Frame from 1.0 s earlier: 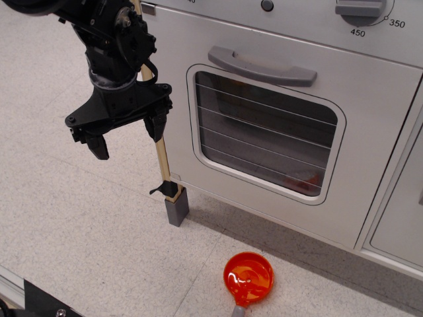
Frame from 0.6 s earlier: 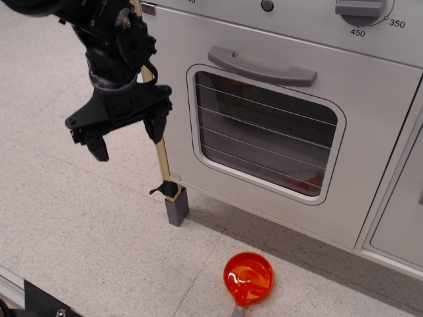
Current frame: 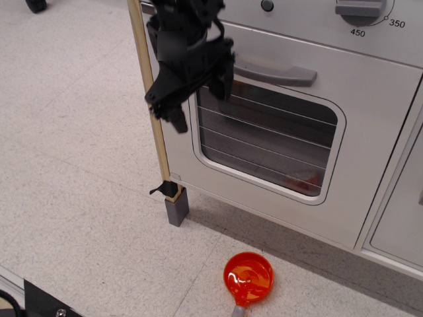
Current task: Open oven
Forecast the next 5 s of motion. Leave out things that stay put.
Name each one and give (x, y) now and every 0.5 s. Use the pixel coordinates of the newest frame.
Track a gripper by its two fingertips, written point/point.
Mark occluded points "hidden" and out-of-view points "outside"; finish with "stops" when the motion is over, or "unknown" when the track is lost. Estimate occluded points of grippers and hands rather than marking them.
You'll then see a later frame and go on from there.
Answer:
white oven door with window and grey handle: (273, 124) (273, 124) (273, 124) (272, 125) (263, 140) (251, 152) (259, 144) (259, 144) (259, 144) (243, 160) (201, 185)
black robot gripper: (183, 132)/(224, 100) (217, 104)/(247, 68) (235, 101)/(258, 62) (236, 106)/(261, 68) (214, 125)/(243, 83) (190, 129)/(224, 87) (183, 98)/(217, 54) (234, 104)/(265, 60) (280, 121)/(310, 77) (240, 149)/(286, 104) (151, 153)/(213, 125)

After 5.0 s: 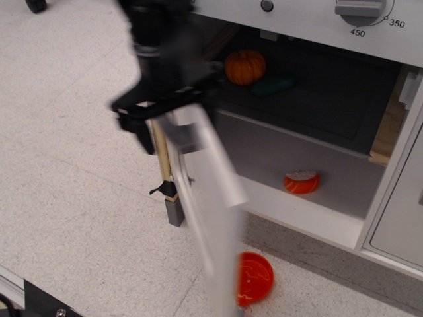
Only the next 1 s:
white oven door with window and grey handle: (201, 185) (149, 184) (96, 182)
black robot gripper: (151, 153)/(213, 125) (85, 149)/(148, 132) (18, 144)/(83, 139)

